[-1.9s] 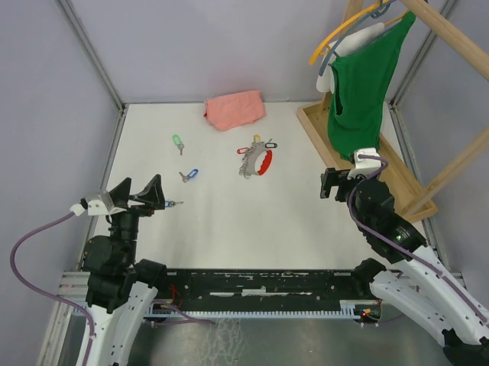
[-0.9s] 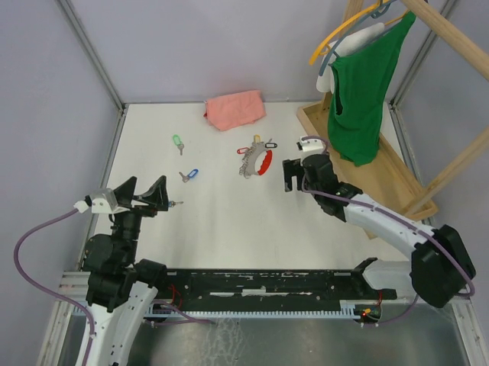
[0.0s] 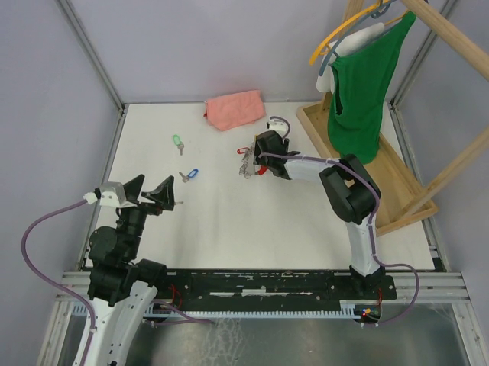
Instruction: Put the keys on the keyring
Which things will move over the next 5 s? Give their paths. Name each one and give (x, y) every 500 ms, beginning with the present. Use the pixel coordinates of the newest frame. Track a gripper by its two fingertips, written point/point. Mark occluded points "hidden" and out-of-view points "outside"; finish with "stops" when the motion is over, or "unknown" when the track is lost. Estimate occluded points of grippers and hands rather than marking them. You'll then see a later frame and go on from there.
metal keyring holder with red handle: (257, 159) (257, 160) (264, 185) (266, 207) (267, 218) (268, 219) (268, 219) (268, 219) (268, 220) (261, 218) (255, 215)
robot's left gripper: (144, 174)/(171, 175) (149, 173)/(175, 175) (185, 183)/(205, 182) (209, 205)/(223, 202) (220, 206)/(233, 203) (220, 207)/(233, 204) (220, 208)/(233, 204) (220, 207)/(232, 204) (220, 207)/(232, 204) (222, 204)/(233, 205) (237, 203)/(247, 211)
robot's right gripper: (261, 156)/(278, 157) (267, 163)/(276, 163) (272, 190)/(280, 189) (276, 220)/(286, 216) (259, 206)/(265, 202) (252, 204)/(256, 201) (253, 205)/(257, 202) (253, 205)/(257, 202) (257, 203)/(257, 203) (253, 199)/(253, 199) (255, 194)/(255, 194)

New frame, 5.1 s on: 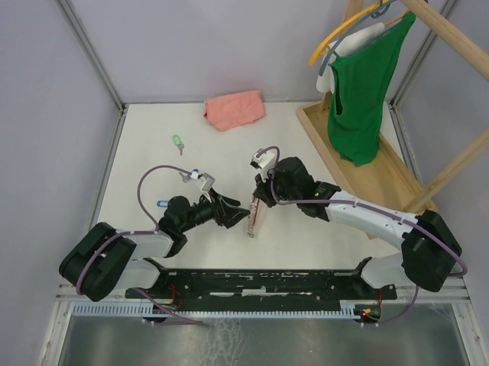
metal keyring holder with red handle: (254, 214) (265, 214) (261, 210) (257, 210) (257, 213) (257, 212) (252, 204) (245, 196) (241, 194) stops
robot's left gripper: (240, 203)/(249, 211) (253, 206)/(260, 215) (248, 207)/(256, 218) (247, 197)/(256, 207) (254, 196)/(261, 203) (261, 198)/(262, 199) (259, 194)/(259, 194) (250, 188)/(250, 188) (246, 187)/(246, 187) stops
robot's right gripper: (255, 193)/(255, 193) (256, 193)/(256, 193) (258, 189)/(258, 189) (258, 189)/(258, 189) (257, 190)/(257, 190) (256, 191)/(256, 191) (260, 196)/(266, 191) (264, 197)/(272, 187) (252, 192)/(262, 188) (252, 188)/(260, 186) (249, 189)/(258, 188)

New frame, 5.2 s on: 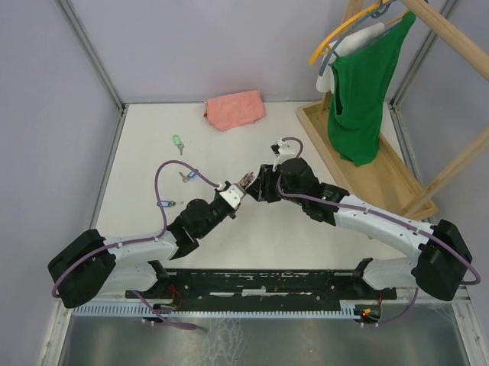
metal keyring holder with red handle: (241, 194) (242, 195) (243, 196) (244, 197) (243, 198) (242, 200) (242, 202) (242, 204) (244, 209) (245, 212) (244, 215)
robot's left gripper: (247, 187)/(247, 187) (246, 186)/(246, 186) (249, 189)/(249, 189) (251, 189)/(251, 189) (249, 189)/(249, 189) (248, 192)/(248, 192) (247, 193)/(247, 193) (247, 194)/(247, 194) (250, 203)/(250, 203) (252, 206)/(252, 206) (253, 208)/(253, 208)
robot's right gripper: (248, 189)/(257, 187) (245, 187)/(254, 186) (243, 185)/(249, 185) (248, 187)/(252, 187) (250, 191)/(258, 189) (255, 191)/(262, 189) (257, 196)/(265, 190) (259, 213)/(259, 201) (259, 215)/(257, 205) (258, 214)/(255, 206) (254, 212)/(252, 205)

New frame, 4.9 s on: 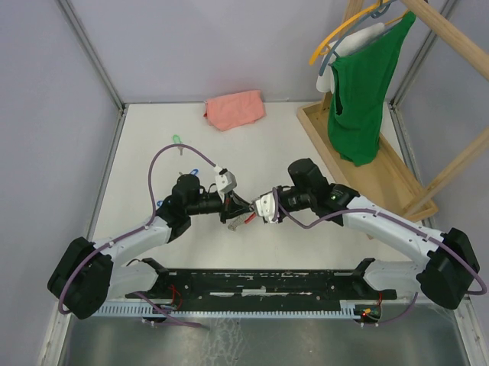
metal keyring holder with red handle: (244, 215) (243, 215) (243, 216) (242, 216) (252, 216) (256, 215) (258, 219) (258, 221) (258, 223) (258, 222) (256, 219)
robot's left gripper: (253, 208)/(253, 208) (253, 208)/(253, 208) (254, 209)/(254, 209) (253, 209)/(253, 209) (246, 199)/(252, 211) (243, 198)/(248, 209) (251, 201)/(253, 211) (255, 204)/(255, 209) (256, 208)/(256, 209) (254, 208)/(254, 208) (251, 204)/(251, 204)
robot's right gripper: (255, 212)/(252, 205) (253, 211)/(253, 209) (255, 211)/(255, 211) (250, 204)/(250, 204) (254, 201)/(254, 201) (258, 201)/(258, 201) (258, 204)/(258, 204) (257, 206)/(257, 206) (256, 208)/(256, 208) (257, 210)/(258, 204) (261, 213)/(262, 204)

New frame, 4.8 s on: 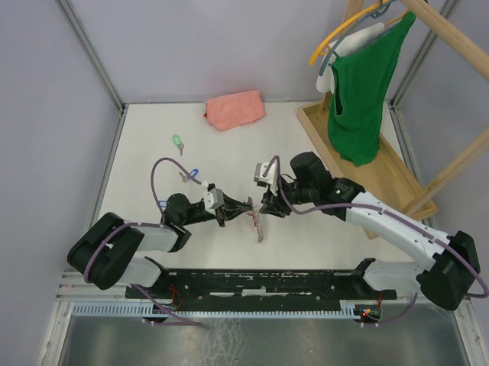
robot's right gripper: (260, 210)/(262, 202) (258, 209)/(259, 200) (254, 206)/(255, 201) (254, 207)/(254, 207) (255, 206)/(255, 206) (259, 210)/(259, 210) (259, 211)/(259, 211) (264, 215)/(264, 208) (259, 211)/(259, 204) (255, 208)/(255, 205) (255, 210)/(255, 209)

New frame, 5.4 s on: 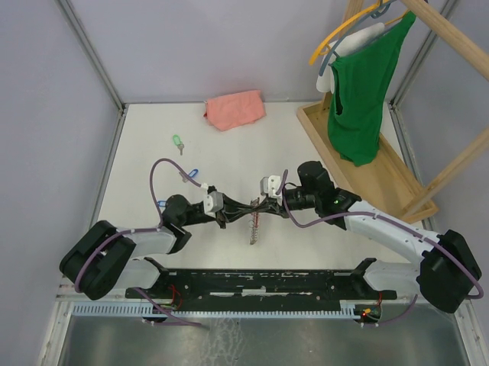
metal keyring holder with red handle: (254, 221) (257, 217) (260, 218) (260, 225) (260, 220) (260, 221) (261, 224) (261, 224) (262, 228) stops
key with blue tag: (170, 204) hidden hidden (170, 204) (170, 204) (170, 204) (171, 203) (175, 201) (192, 203) (204, 206) (214, 209)
robot's left gripper: (255, 208)/(255, 209) (228, 175)/(241, 185) (179, 184)/(202, 177) (155, 202)/(173, 187) (160, 206)/(169, 198) (162, 205)/(168, 201) (164, 204)/(167, 201) (170, 200)/(170, 200) (187, 200)/(187, 200) (210, 201)/(210, 201) (212, 204)/(213, 204)
robot's right gripper: (256, 209)/(256, 209) (260, 206)/(260, 206) (262, 205)/(262, 205) (262, 210)/(262, 210) (262, 211)/(262, 211) (262, 211)/(262, 211) (262, 213)/(262, 213) (262, 214)/(262, 214) (263, 216)/(263, 216) stops

